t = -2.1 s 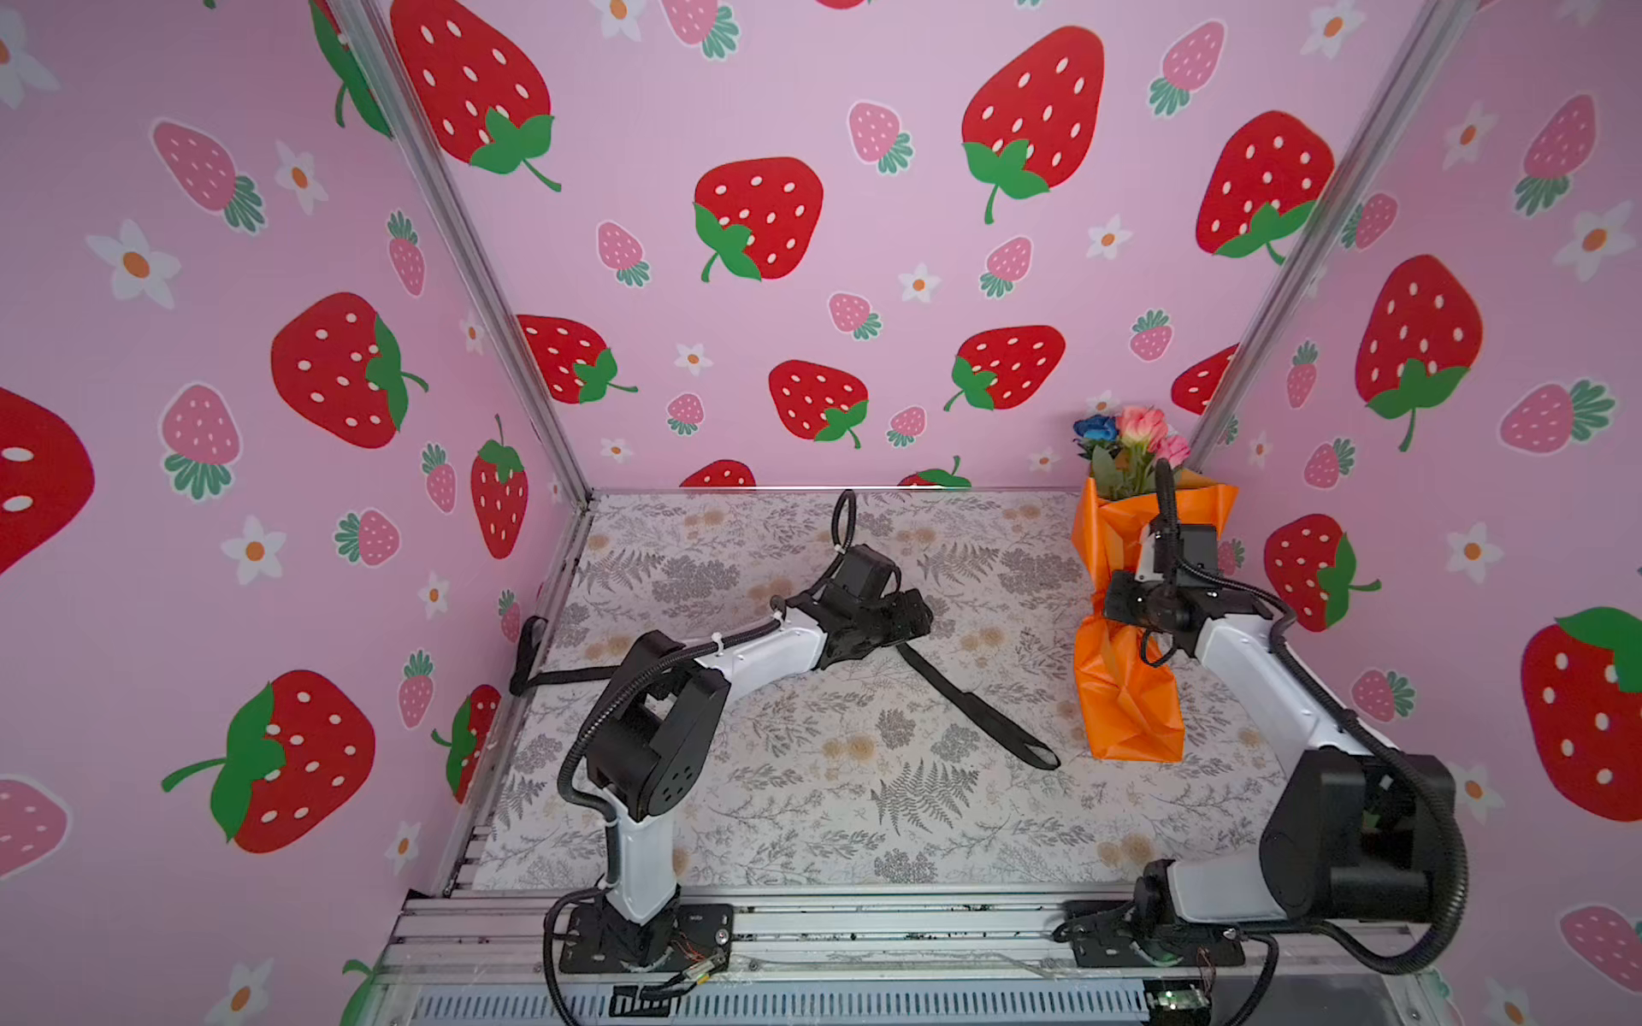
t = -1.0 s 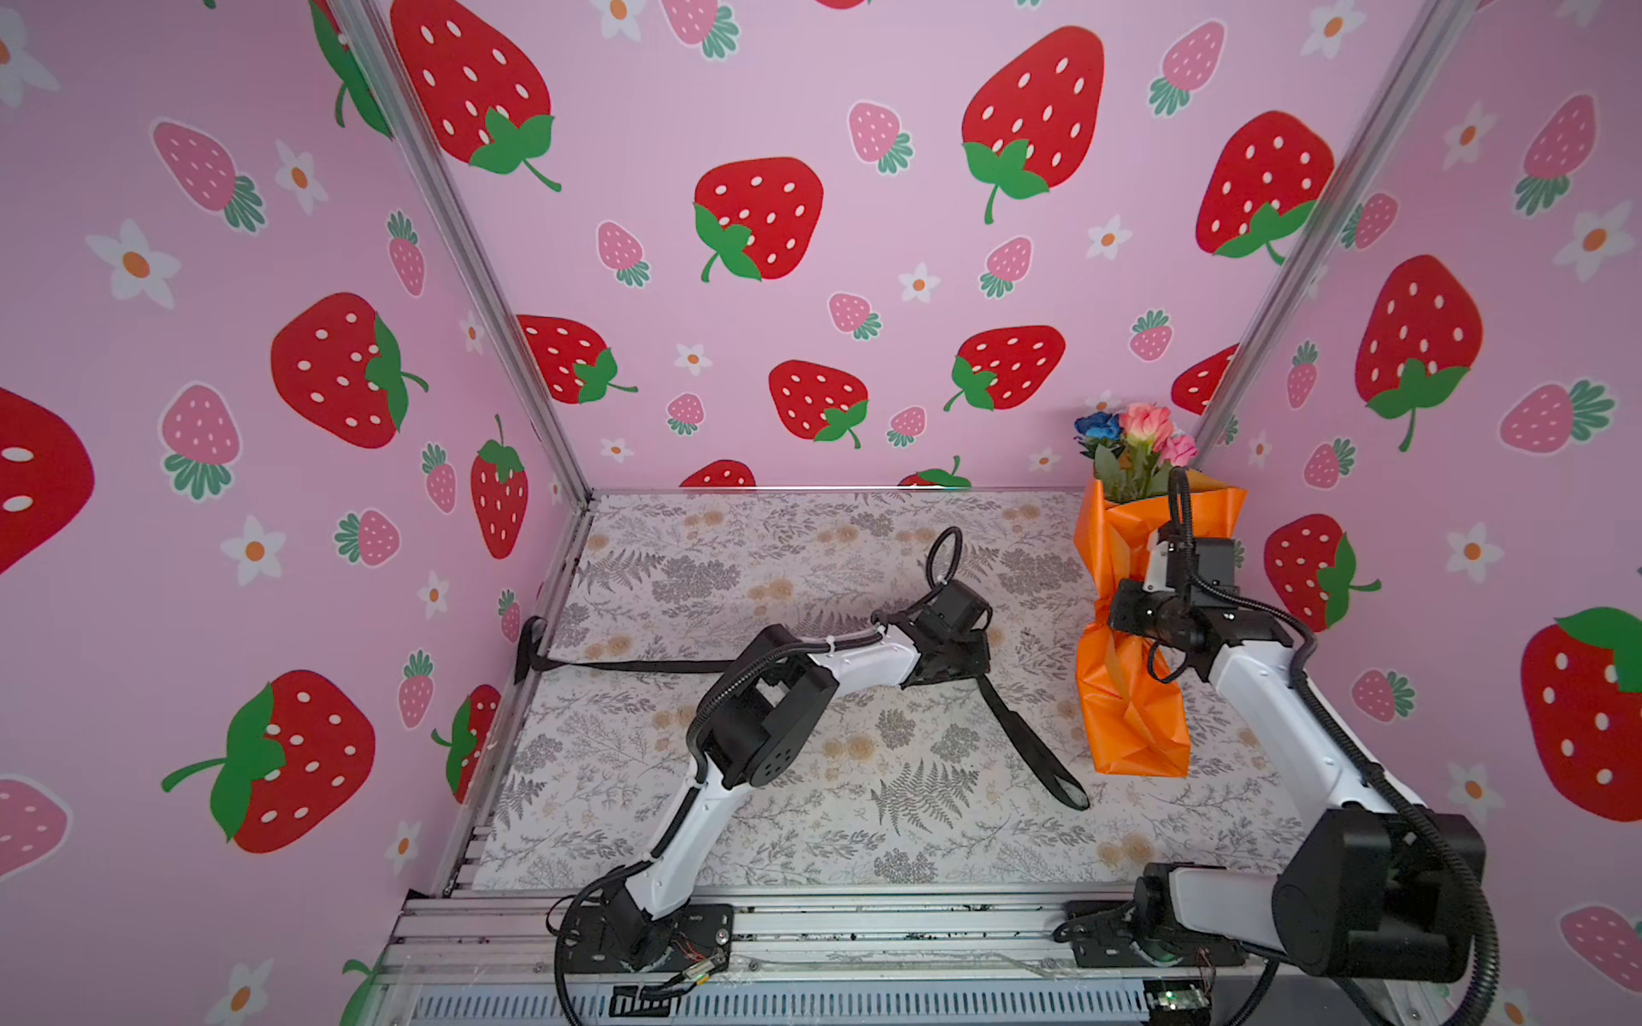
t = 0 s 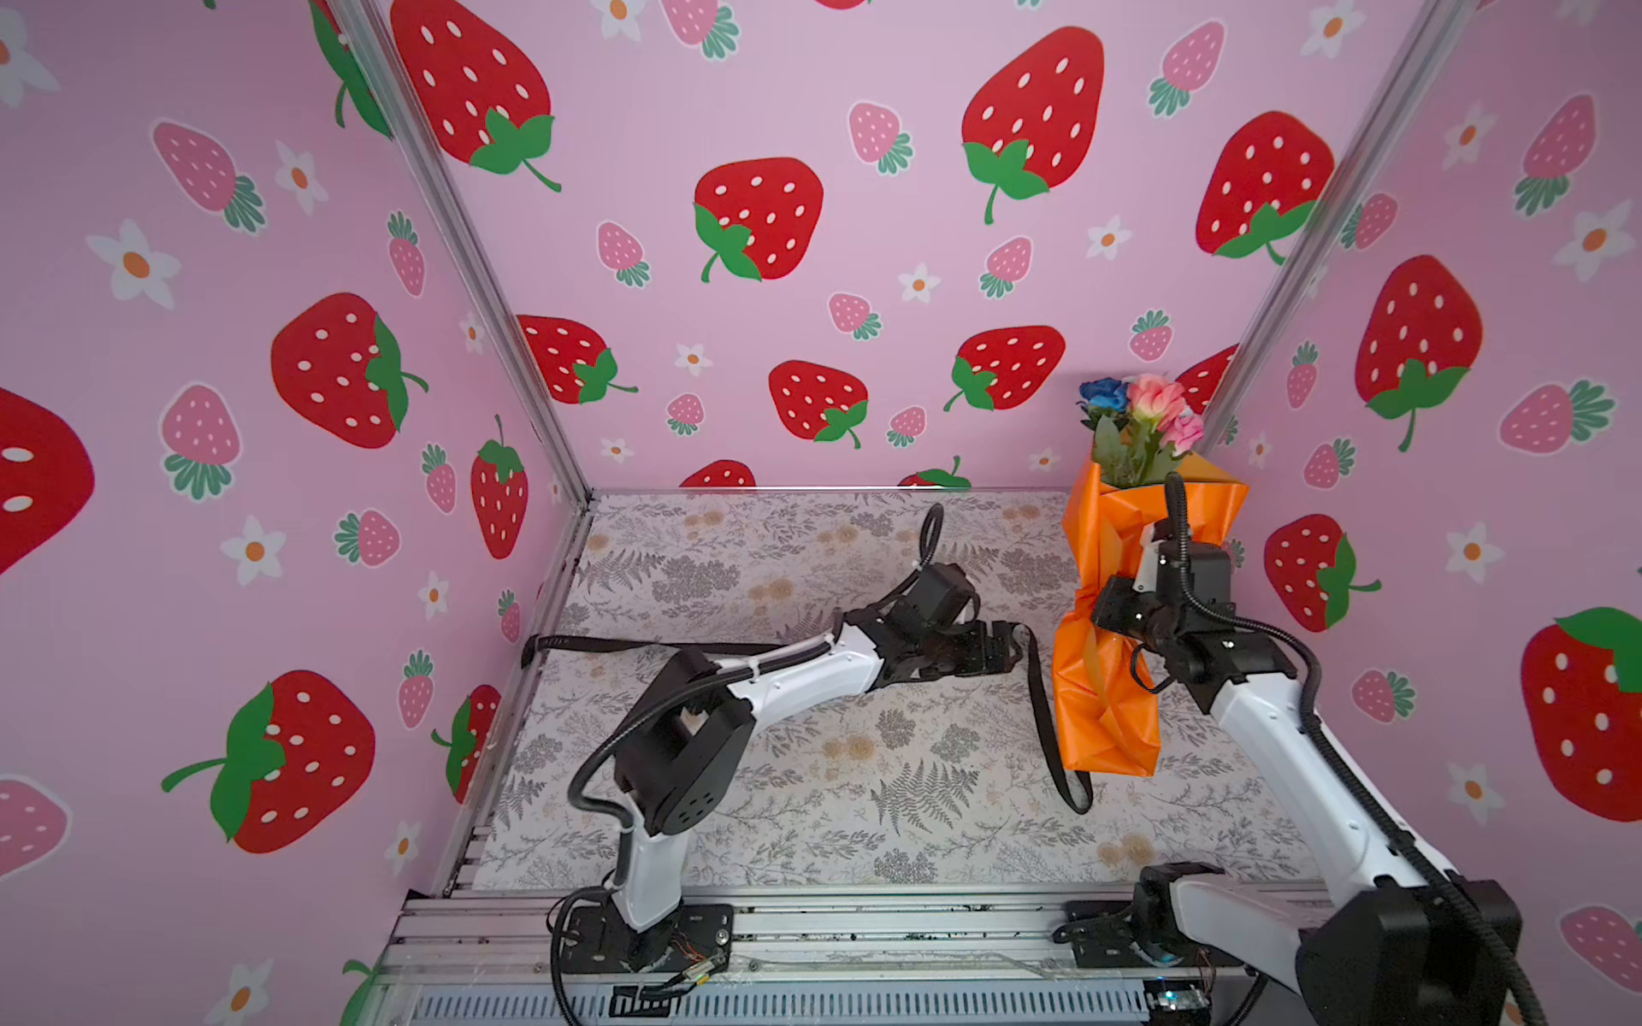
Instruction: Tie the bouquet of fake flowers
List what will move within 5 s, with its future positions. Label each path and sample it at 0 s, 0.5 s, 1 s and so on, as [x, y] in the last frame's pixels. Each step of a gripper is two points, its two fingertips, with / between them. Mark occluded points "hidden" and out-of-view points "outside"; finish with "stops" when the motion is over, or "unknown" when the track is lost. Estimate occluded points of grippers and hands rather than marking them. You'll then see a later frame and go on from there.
orange-wrapped flower bouquet: [1132, 569] [1046, 596] [960, 622] [875, 649] stops
black ribbon: [867, 654] [867, 652] [867, 651] [867, 649] [867, 649] [867, 649] [868, 649] [870, 649] [875, 649] [895, 649] [914, 649]
robot's left gripper: [968, 658]/[1021, 651] [785, 684]/[836, 665] [725, 702]/[776, 678] [726, 713]/[777, 690] [726, 713]/[776, 689] [662, 694]/[711, 654] [600, 650]/[629, 608] [592, 654]/[612, 619] [591, 645]/[602, 624] [611, 647]/[611, 647] [657, 629]/[657, 629]
robot's right gripper: [1100, 589]/[1103, 590] [933, 649]/[935, 650] [871, 650]/[873, 651] [858, 656]/[884, 662] [858, 638]/[912, 652] [892, 609]/[949, 625] [1007, 615]/[1067, 638] [1061, 634]/[1123, 663] [1050, 634]/[1110, 662] [1082, 658]/[1145, 689] [1092, 717]/[1138, 741]

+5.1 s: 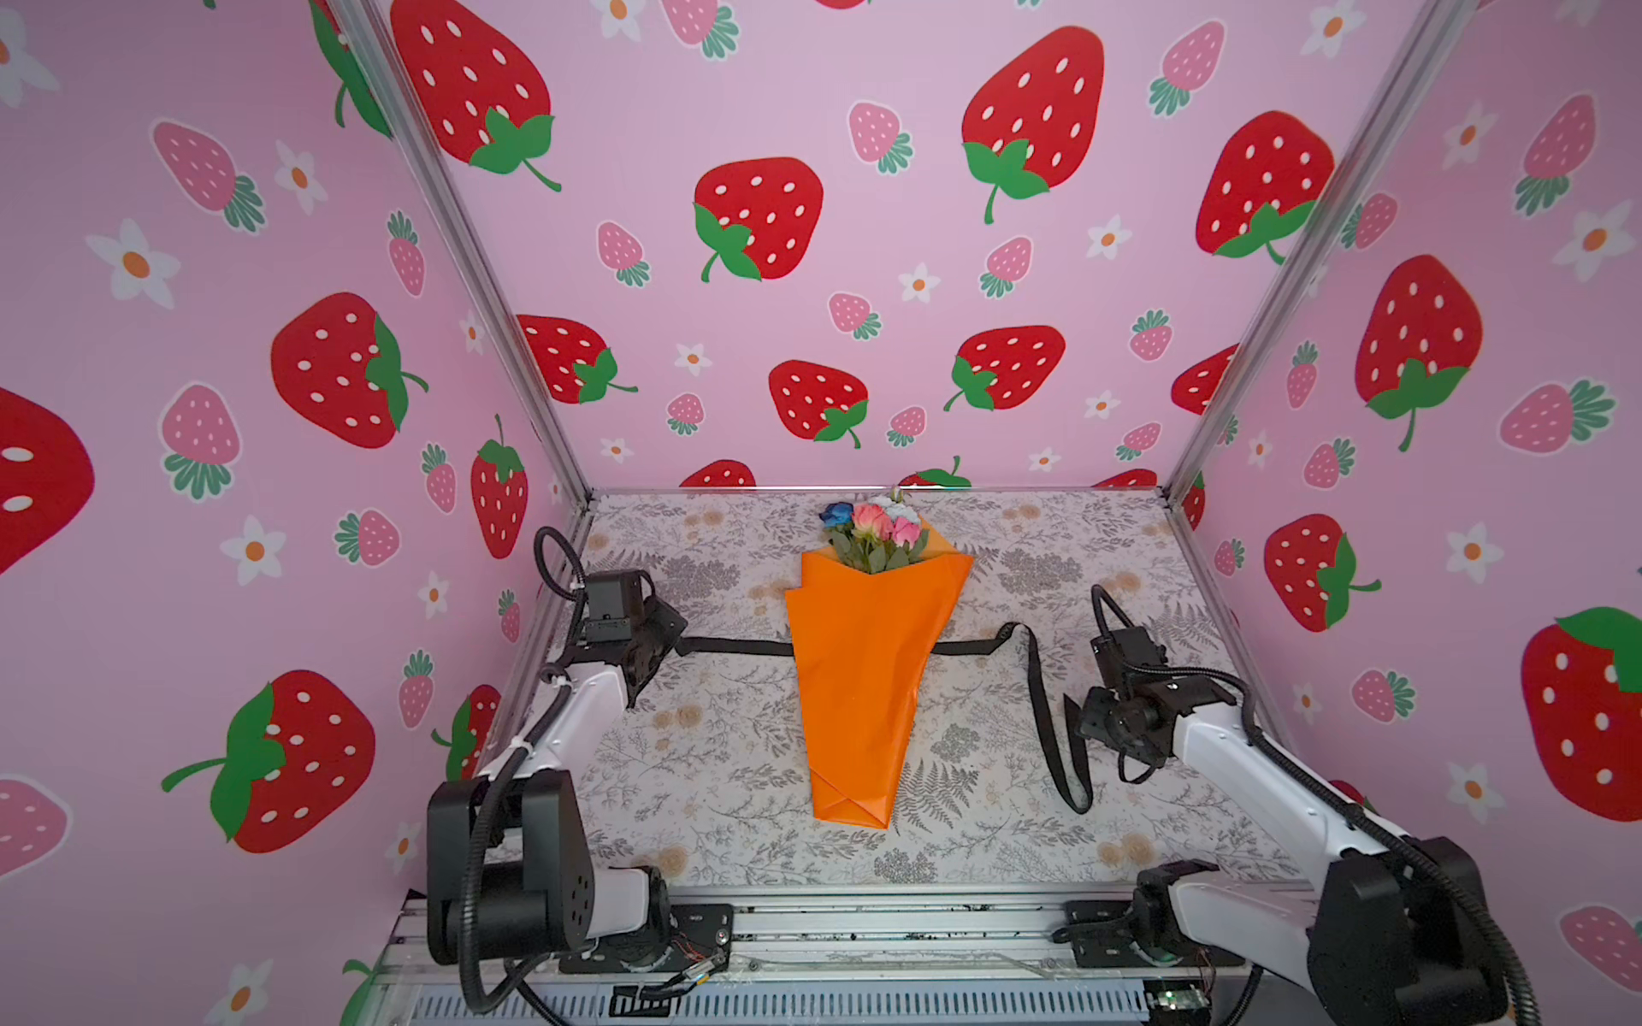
black ribbon: [916, 649] [923, 649] [929, 649] [931, 649] [926, 649] [903, 651] [902, 656] [925, 660] [931, 679] [889, 657] [841, 636]
robot's left gripper: [665, 625]/[665, 625] [694, 625]/[694, 625] [708, 624]/[708, 624] [711, 624]/[711, 624] [703, 624]/[703, 624] [639, 567]/[639, 567] [568, 577]/[568, 577] [595, 572]/[595, 572] [624, 562]/[624, 562] [656, 549]/[656, 549] [697, 565]/[697, 565]
robot's right gripper: [1092, 720]/[1135, 742] [1065, 723]/[1099, 740] [1068, 737]/[1088, 748] [1092, 733]/[1092, 733] [1116, 641]/[1116, 641] [1125, 572]/[1125, 572] [1167, 551]/[1167, 551] [1252, 524]/[1252, 524] [1199, 494]/[1199, 494] [904, 443]/[904, 443] [748, 508]/[748, 508]

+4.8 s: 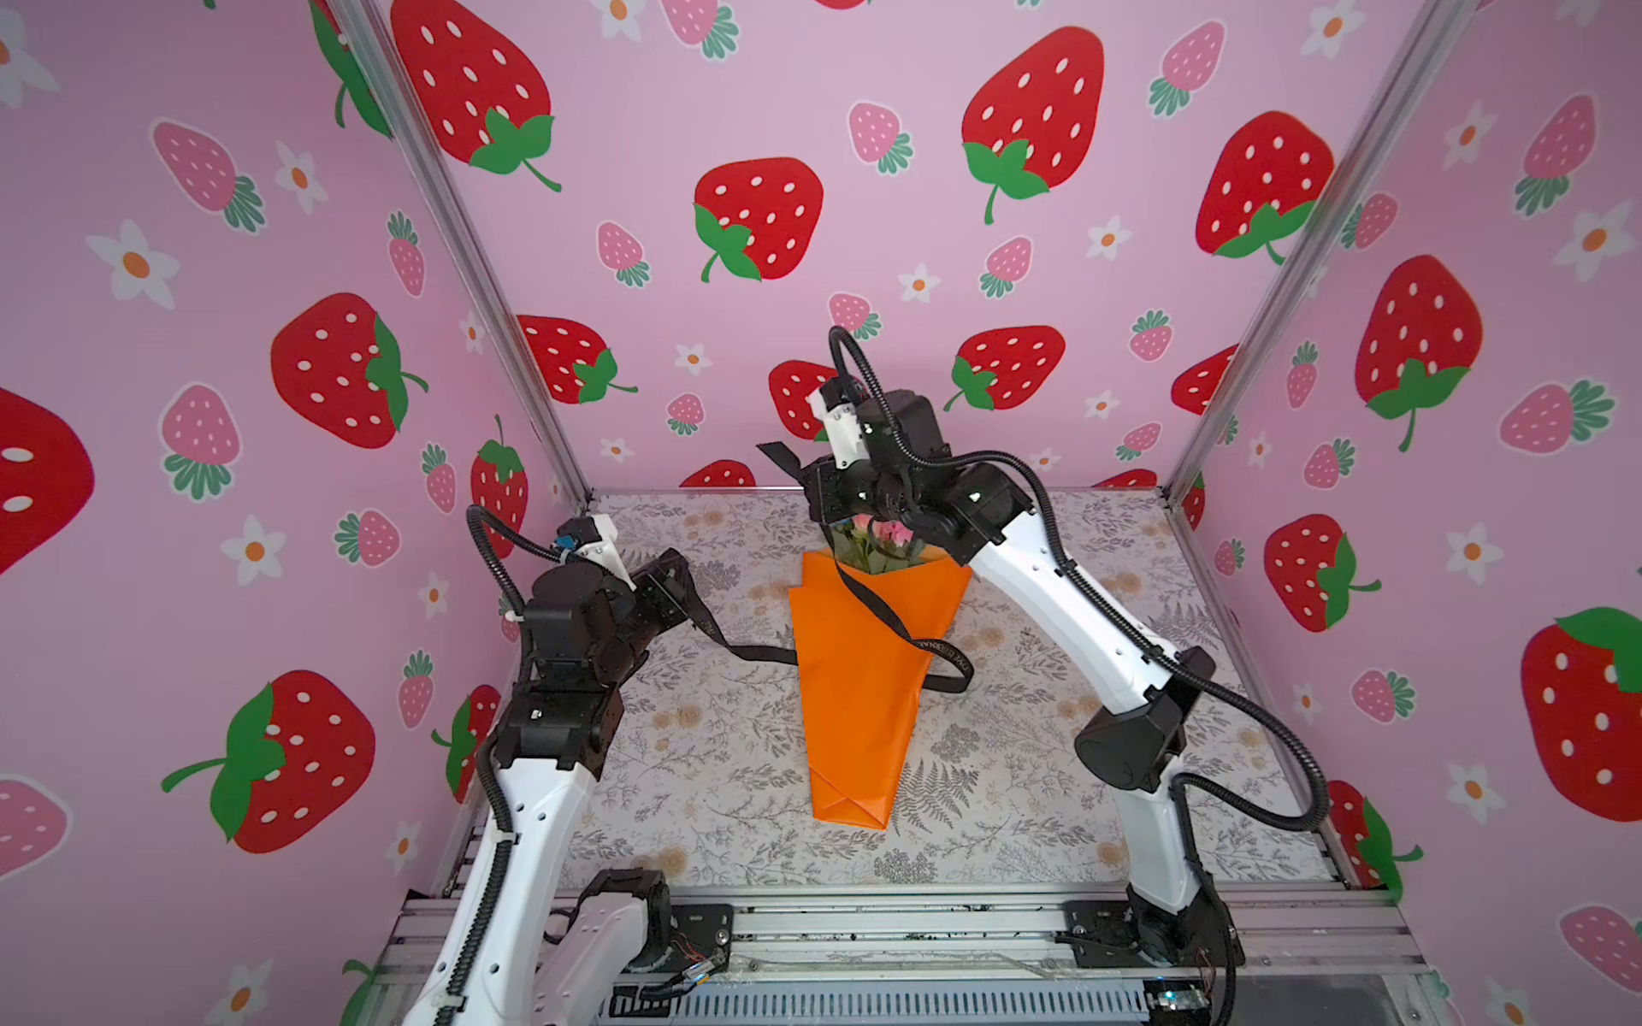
black ribbon: [847, 628] [831, 650] [819, 668] stops
robot's left gripper: [682, 560]/[682, 560] [738, 597]/[738, 597] [766, 614]/[766, 614] [770, 606]/[770, 606] [779, 556]/[779, 556] [782, 556]/[782, 556] [789, 562]/[789, 562] stops
robot's right gripper: [796, 476]/[796, 476] [701, 588]/[701, 588] [679, 653]/[698, 644] [810, 579]/[840, 573] [832, 660]/[867, 637] [729, 765]/[742, 736] [709, 715]/[730, 680] [705, 723]/[730, 689] [720, 713]/[743, 686] [722, 717]/[743, 691] [732, 749]/[744, 727]

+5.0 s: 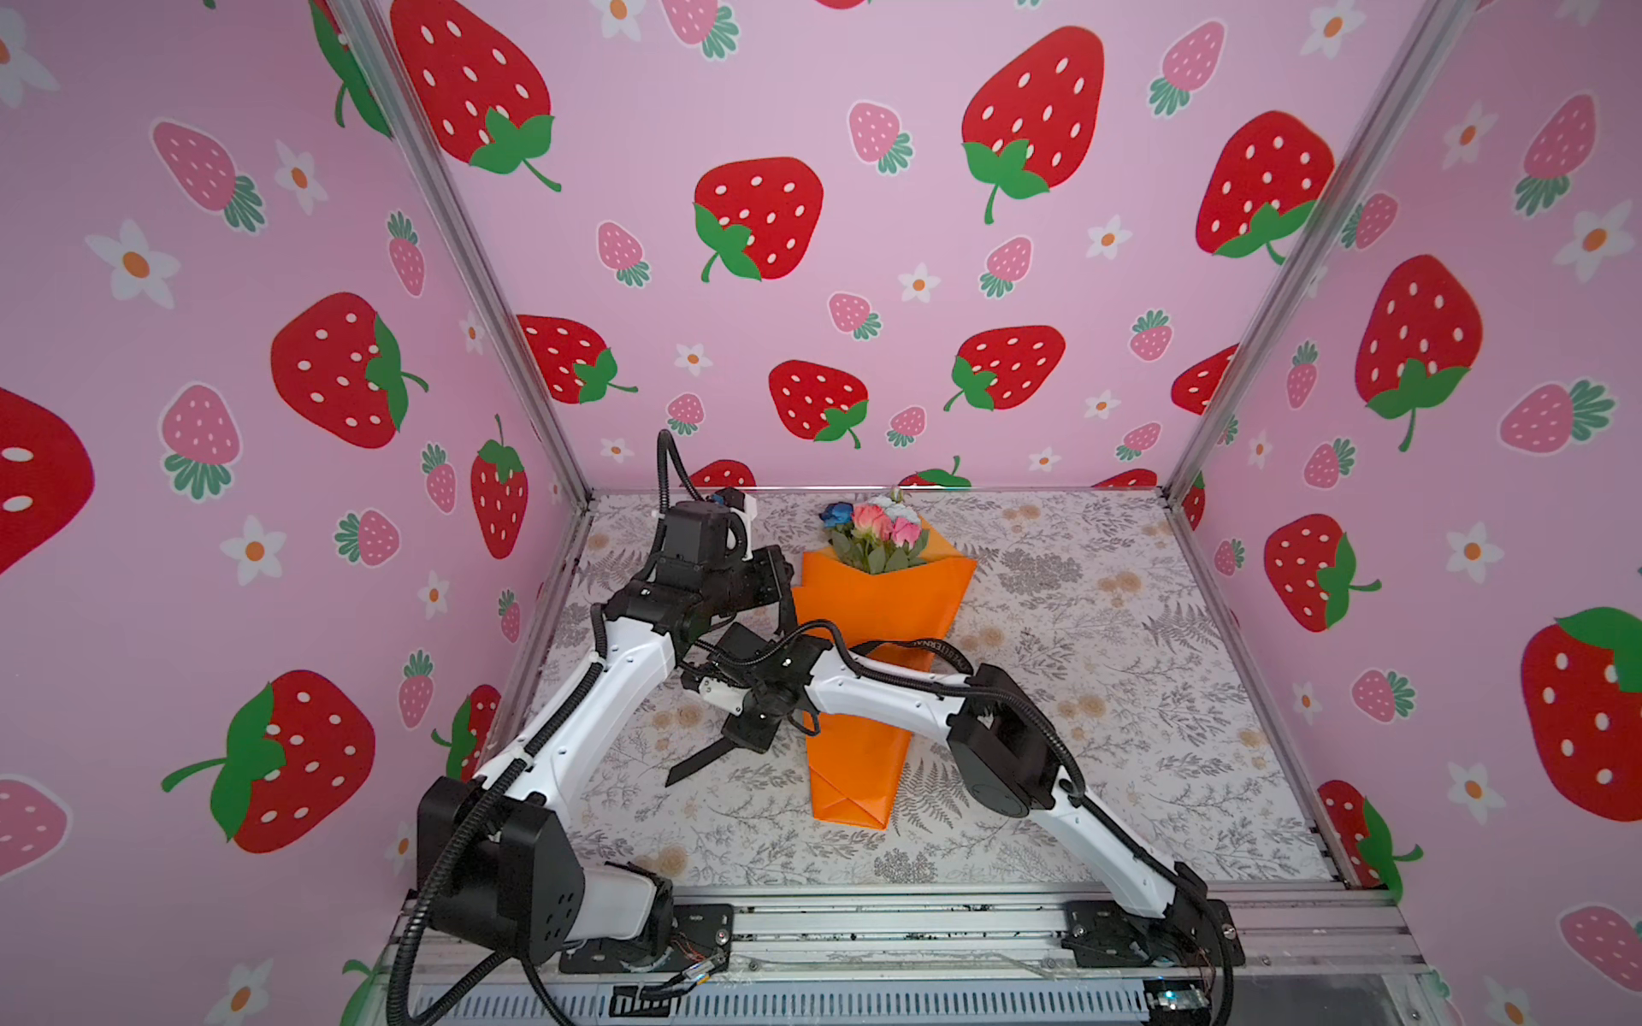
black ribbon: [813, 669] [815, 669] [818, 672] [820, 674] [821, 675] [822, 676] [826, 683] [838, 686] [845, 689] stops
robot's left gripper: [791, 568]/[791, 568] [790, 568]/[790, 568] [790, 571]/[790, 571] [788, 571]/[788, 571] [787, 574]/[787, 574] [786, 575]/[786, 575] [760, 565]/[760, 565] [731, 610]/[731, 610] [730, 658]/[730, 658] [722, 664]/[766, 649] [830, 647]/[871, 657]
robot's right gripper: [732, 749]/[744, 727] [734, 751]/[746, 728] [749, 742]/[762, 706] [768, 748]/[776, 707] [766, 730]/[773, 695] [759, 716]/[759, 716] [768, 708]/[768, 708] [836, 677]/[836, 677] [905, 759]/[905, 759] [884, 727]/[884, 727] [915, 721]/[915, 721]

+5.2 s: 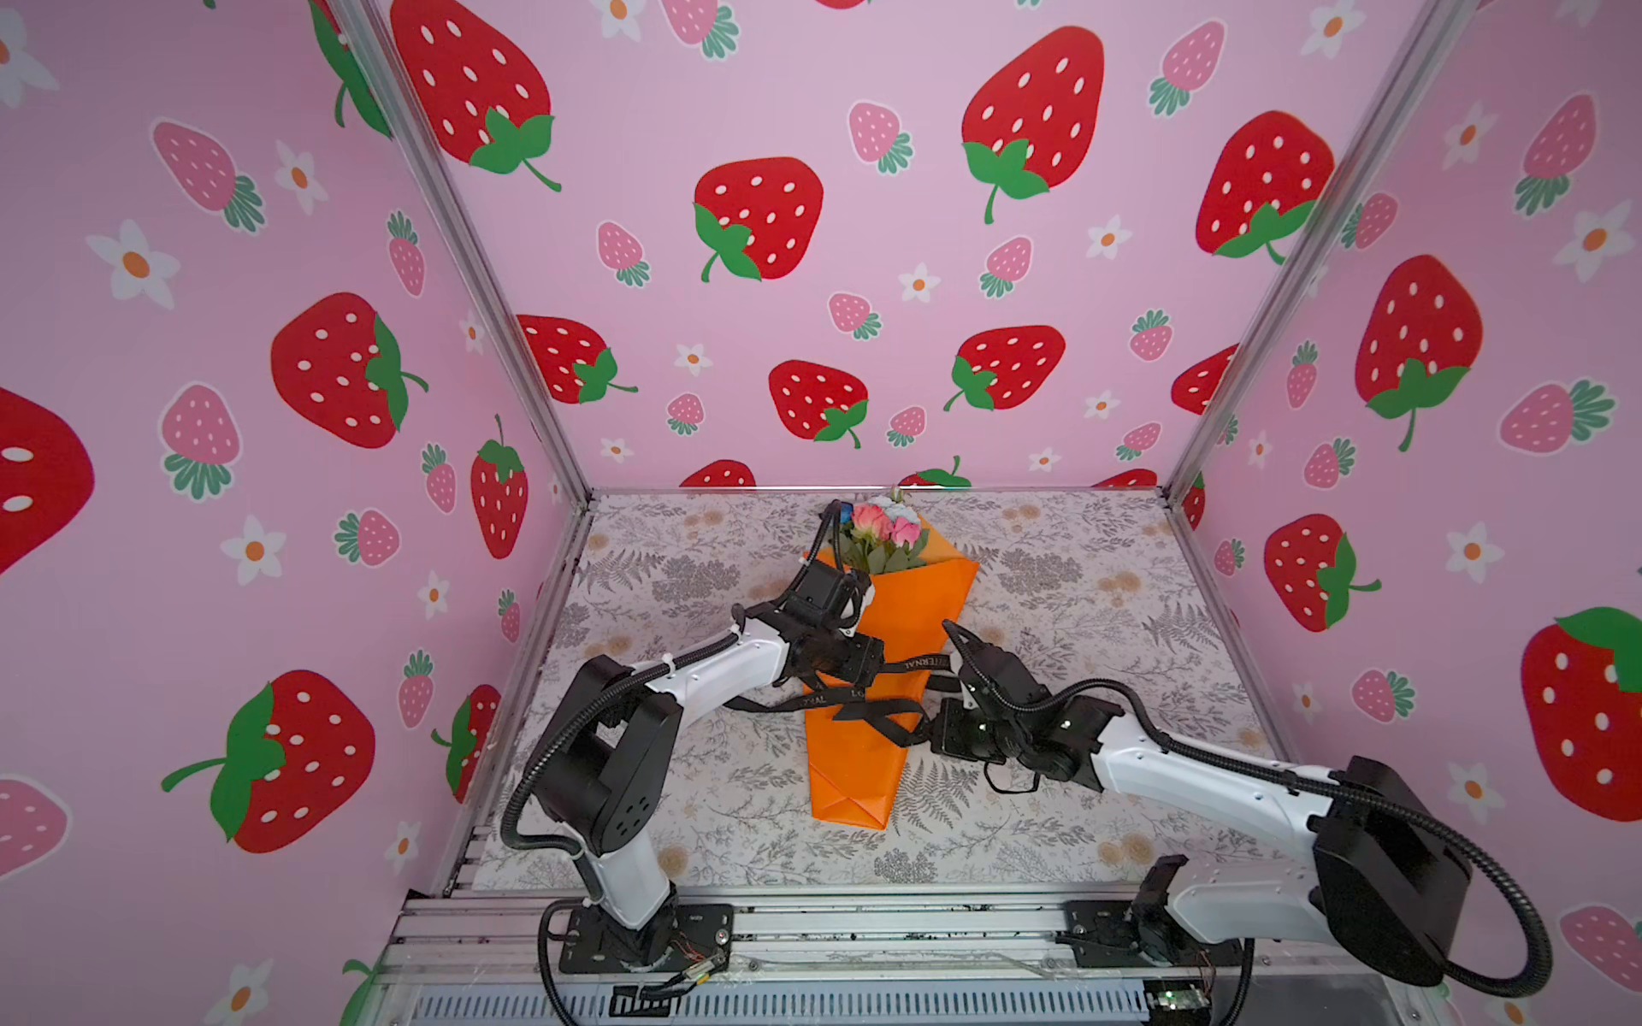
robot's left gripper: [843, 650]/[883, 664] [842, 673]/[870, 684] [856, 665]/[861, 667] [865, 674]/[869, 675] [870, 661]/[874, 662] [854, 662]/[879, 672] [861, 658]/[861, 658] [871, 673]/[871, 673] [878, 670]/[878, 670] [878, 686]/[878, 686] [882, 692]/[882, 692]
robot's right gripper: [925, 731]/[925, 731] [934, 729]/[934, 729] [934, 721]/[934, 721] [903, 682]/[903, 682] [897, 670]/[897, 670] [919, 697]/[919, 697] [904, 690]/[904, 690] [891, 652]/[891, 652] [893, 663]/[901, 668] [912, 660]/[924, 666] [878, 606]/[894, 605]

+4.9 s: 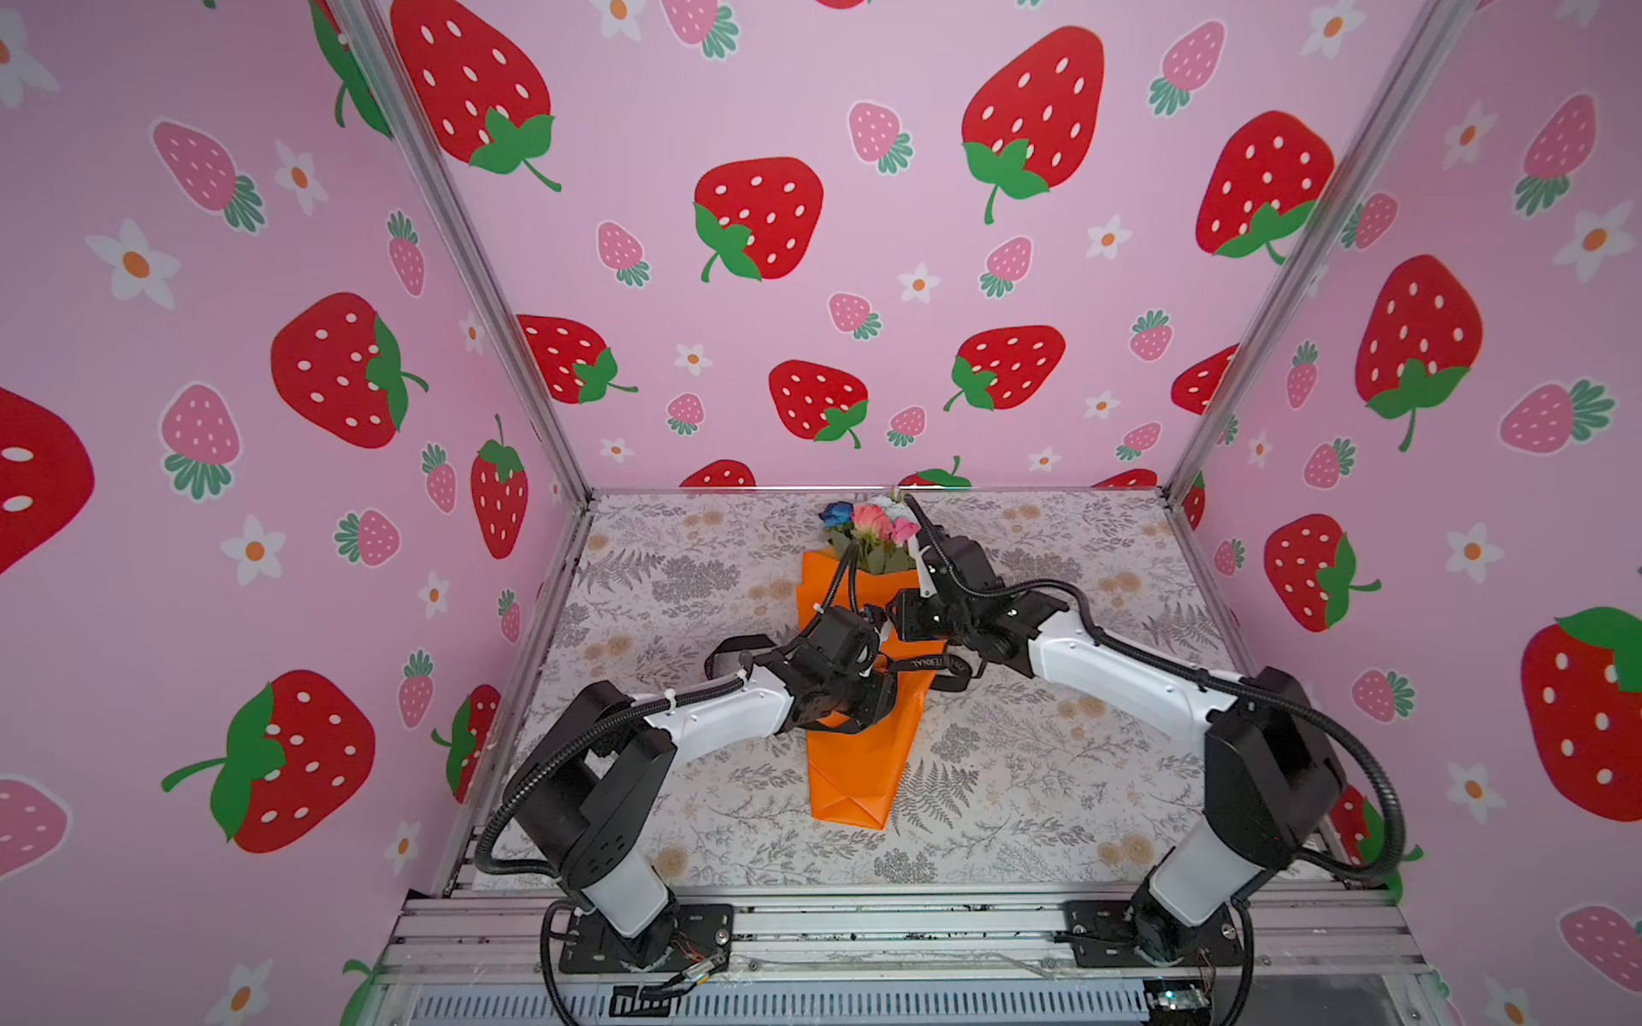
black ribbon: [847, 675] [847, 675] [847, 677] [845, 679] [842, 683] [846, 686] [851, 688] [857, 689] [857, 684] [852, 667] [854, 634]
robot's left gripper: [883, 691]/[883, 691] [871, 705]/[871, 705] [865, 713]/[865, 713] [862, 714]/[862, 714] [873, 706]/[873, 706] [861, 702]/[874, 705] [804, 692]/[841, 690] [724, 725]/[773, 704] [709, 699]/[746, 674] [720, 669]/[720, 669] [679, 656]/[679, 656]
robot's right gripper: [885, 609]/[902, 610] [874, 639]/[891, 635] [869, 656]/[890, 650] [867, 684]/[887, 677] [868, 693]/[882, 687] [874, 680]/[874, 680] [878, 661]/[878, 661] [871, 631]/[871, 631] [874, 614]/[874, 614] [906, 585]/[906, 585] [979, 575]/[979, 575]

